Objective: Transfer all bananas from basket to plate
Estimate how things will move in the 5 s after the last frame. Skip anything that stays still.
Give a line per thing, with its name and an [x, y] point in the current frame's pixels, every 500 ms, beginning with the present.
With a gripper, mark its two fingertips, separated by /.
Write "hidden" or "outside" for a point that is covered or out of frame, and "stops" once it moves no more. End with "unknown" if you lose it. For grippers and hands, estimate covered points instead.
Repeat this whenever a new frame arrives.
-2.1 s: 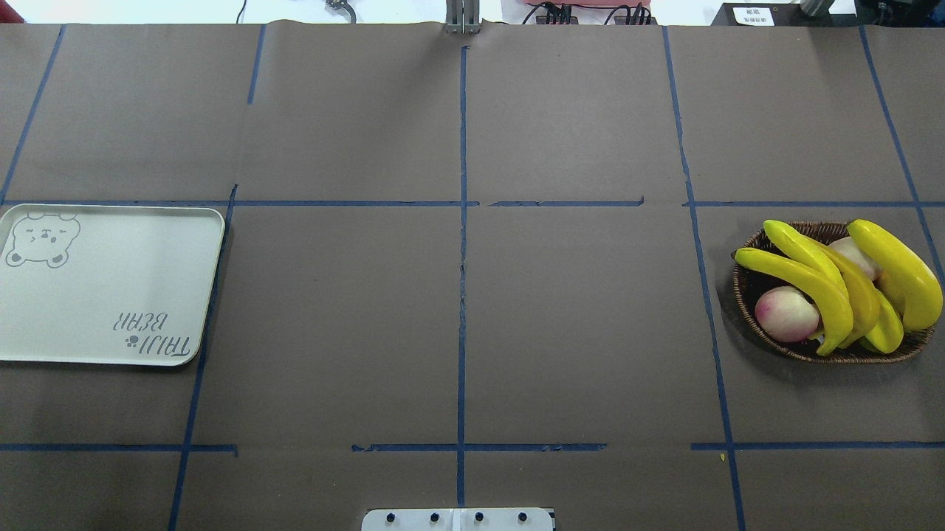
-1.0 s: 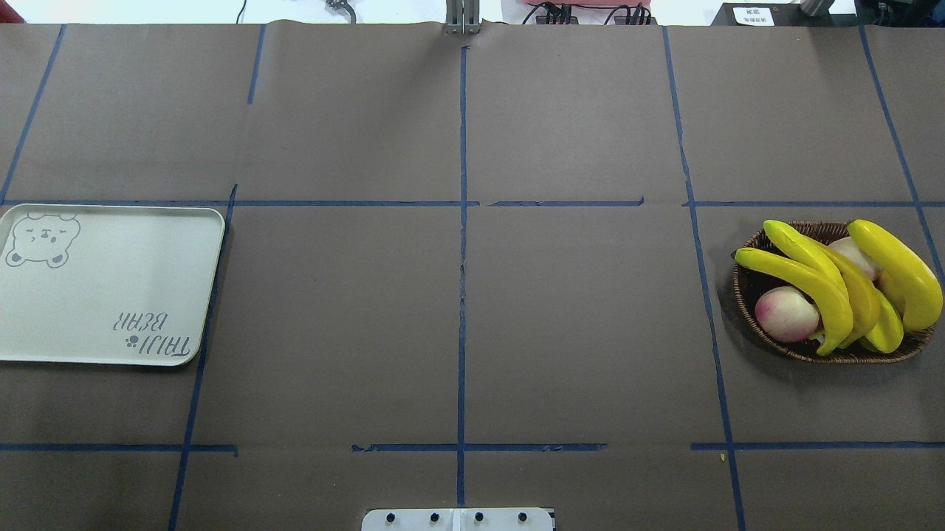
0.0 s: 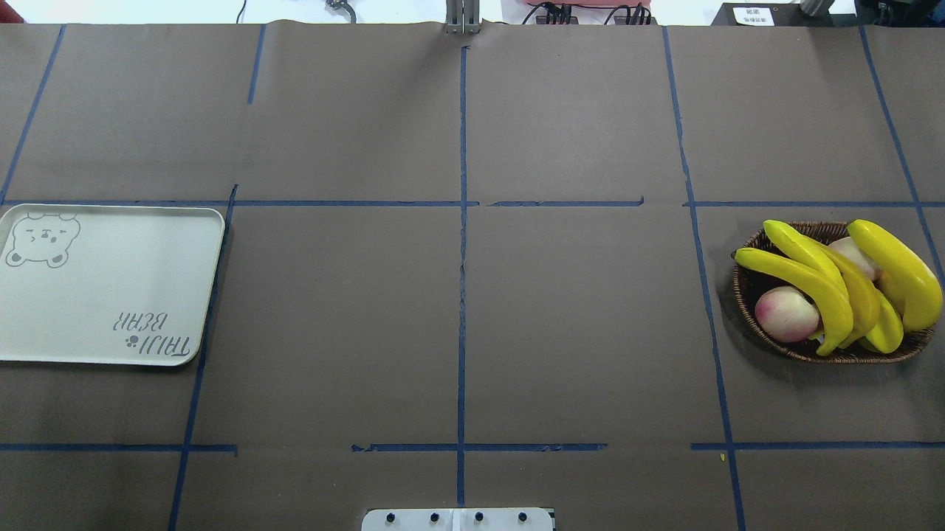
thick yellow banana: [902, 271] [902, 271] [902, 271] [902, 271] [902, 271] [901, 271] [905, 270] [909, 268] [916, 263] [944, 215] [884, 164]
robot's right gripper: outside outside [943, 226]/outside [930, 274]/outside [915, 298]/outside [906, 305]/outside [900, 304]/[940, 285] [904, 300]/[927, 289] [919, 294]/[938, 286] outside [899, 179]/[920, 179]

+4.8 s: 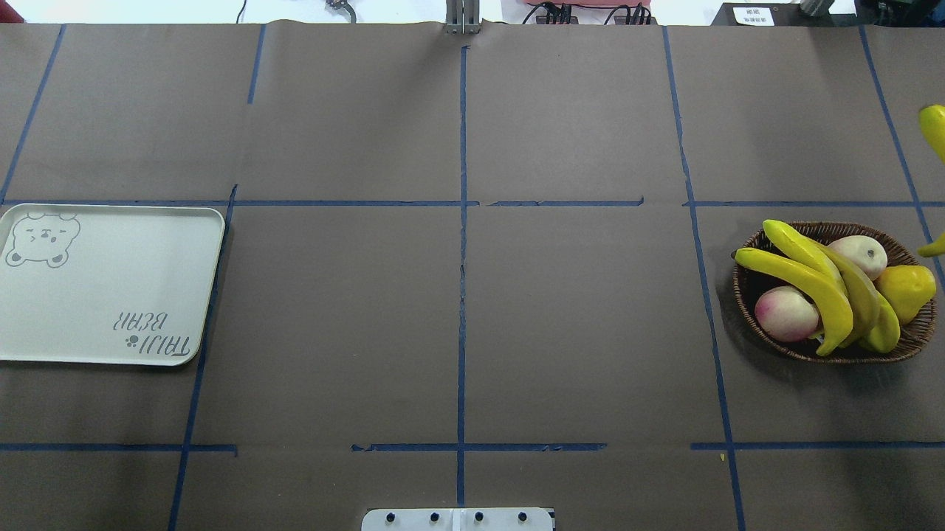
thick yellow banana: [944, 177] [788, 143] [620, 190] [508, 250] [469, 266] [445, 275] [438, 282] [437, 283] [438, 283] [444, 285] [409, 261]
robot's left gripper: outside outside outside [2, 166]/[37, 146] [137, 167]/[167, 137] [324, 205]/[347, 158] [395, 235]/[421, 187] [424, 260]/[452, 215] [440, 257]/[459, 230] [446, 252]/[458, 236] [419, 230]/[431, 213]
robot's right gripper: outside [777, 162]/[799, 166] [599, 210]/[622, 216] [490, 284]/[513, 287] [450, 299]/[474, 301] [428, 308]/[453, 311] [421, 316]/[447, 319] [420, 318]/[445, 320] [420, 317]/[446, 320] [412, 316]/[458, 322] [408, 309]/[470, 317]

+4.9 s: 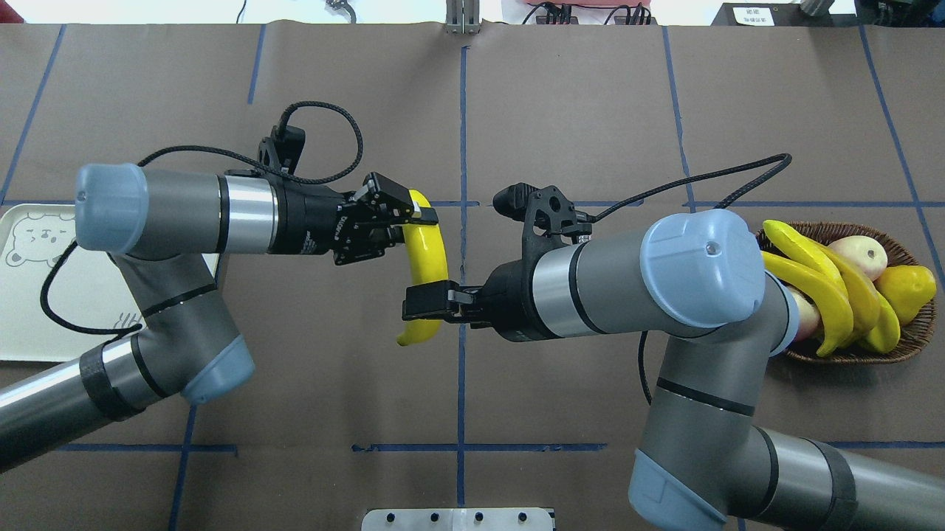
thick yellow banana: [424, 267] [289, 214] [112, 247] [22, 270] [12, 275] [48, 282] stops
robot's left gripper: [425, 235]/[437, 219] [301, 179]/[315, 164] [112, 219]/[129, 212] [24, 244]/[44, 241] [12, 249]/[38, 245] outside/[47, 243] outside/[41, 237] outside/[38, 224] stops
robot's right gripper: [407, 310]/[469, 319] [455, 252]/[515, 266] [560, 198]/[615, 211] [615, 198]/[673, 197] [626, 197]/[684, 195] [648, 202]/[705, 198] [717, 200]/[772, 190] [810, 224]/[865, 210] [830, 266]/[882, 255] [827, 278]/[878, 268] [813, 296]/[862, 285]

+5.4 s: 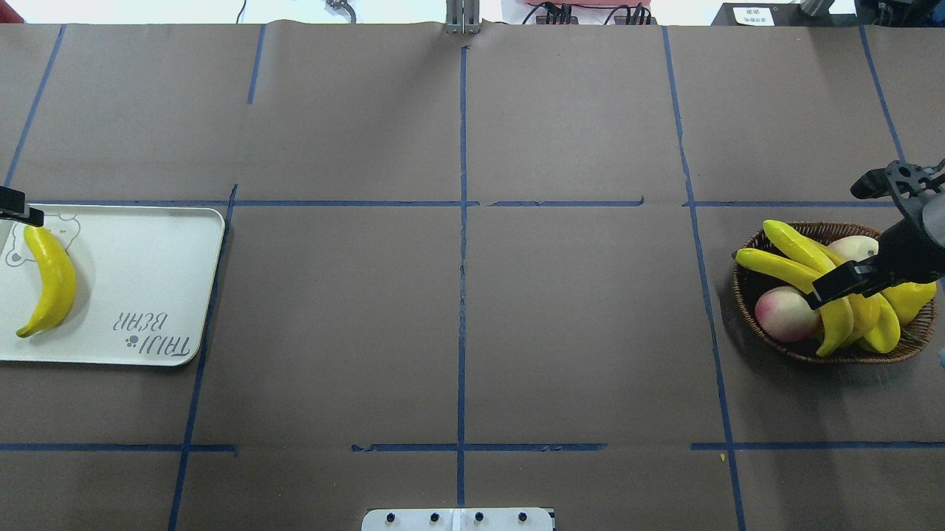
long yellow banana: [808, 291] [808, 291] [808, 290] [799, 270] [790, 249] [782, 229] [664, 233] [534, 240] [489, 265] [479, 277] [478, 281]
robot's left gripper: outside/[38, 220] outside/[39, 219] outside/[39, 219] outside/[40, 217] outside/[49, 206] [62, 186]/[108, 160] [195, 190]/[231, 143] [334, 209]/[369, 154] [398, 236]/[437, 185] [436, 257]/[477, 208] [461, 252]/[498, 210]
robot's right gripper: [810, 303]/[858, 293] [804, 313]/[852, 301] [804, 313]/[850, 303] [812, 312]/[835, 307] [822, 301]/[844, 296] [797, 263]/[820, 260] [664, 226]/[689, 232] [529, 268]/[556, 274] [484, 300]/[512, 304] [474, 310]/[503, 314] [473, 311]/[502, 315]

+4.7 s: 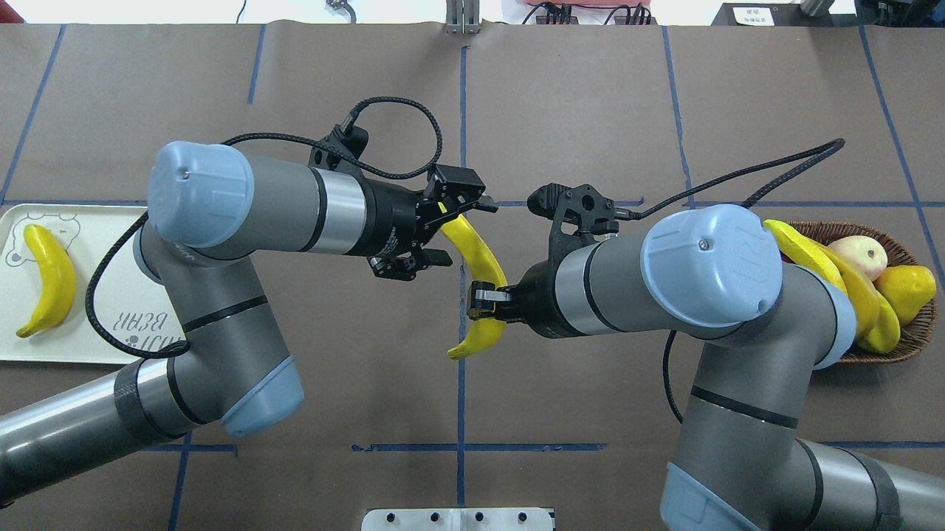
long yellow banana: [478, 279] [478, 281] [481, 282] [415, 277] [324, 270] [211, 274] [97, 281] stops
robot's left gripper: [448, 257]/[489, 208] [466, 249]/[495, 216] [472, 242]/[487, 226] [456, 234]/[471, 218] [348, 227]/[366, 217] [202, 235]/[220, 228] [113, 247]/[133, 243] [87, 253]/[111, 249] [75, 247]/[136, 236] [118, 223]/[175, 206] [168, 224]/[222, 203]
robot's right gripper: [474, 311]/[502, 315] [474, 311]/[502, 315] [465, 309]/[517, 316] [459, 309]/[525, 318] [537, 251]/[600, 267] [672, 235]/[731, 235] [715, 232]/[772, 227] [716, 232]/[774, 227] [735, 235]/[793, 230] [806, 254]/[863, 243] [867, 286]/[921, 276]

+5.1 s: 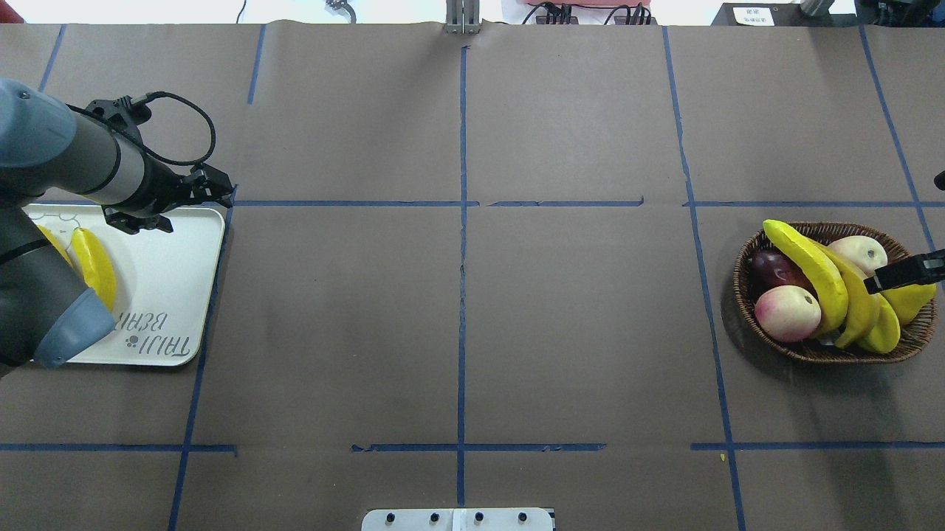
golden yellow banana: [853, 291] [853, 291] [853, 291] [845, 286] [846, 276] [851, 240] [789, 200] [638, 195] [542, 227] [489, 252] [477, 258]
greenish yellow banana: [814, 271] [814, 271] [814, 271] [805, 280] [801, 287] stops
robot's left gripper: [171, 225]/[226, 203] [175, 226]/[229, 204] [176, 226]/[230, 203] [176, 226]/[230, 203] [176, 226]/[230, 203] [178, 225]/[232, 203] [205, 221]/[257, 195] [282, 223]/[325, 186] [363, 229]/[400, 181] [415, 230]/[452, 181] [448, 242]/[486, 195]
robot's right gripper: [867, 286]/[920, 277] [844, 285]/[892, 283] [838, 294]/[884, 292] [842, 296]/[871, 295] [849, 291]/[869, 290] [885, 253]/[902, 254] [797, 200]/[814, 203] [631, 202]/[651, 208] [534, 242]/[555, 246] [486, 267]/[508, 270] [474, 272]/[496, 275]

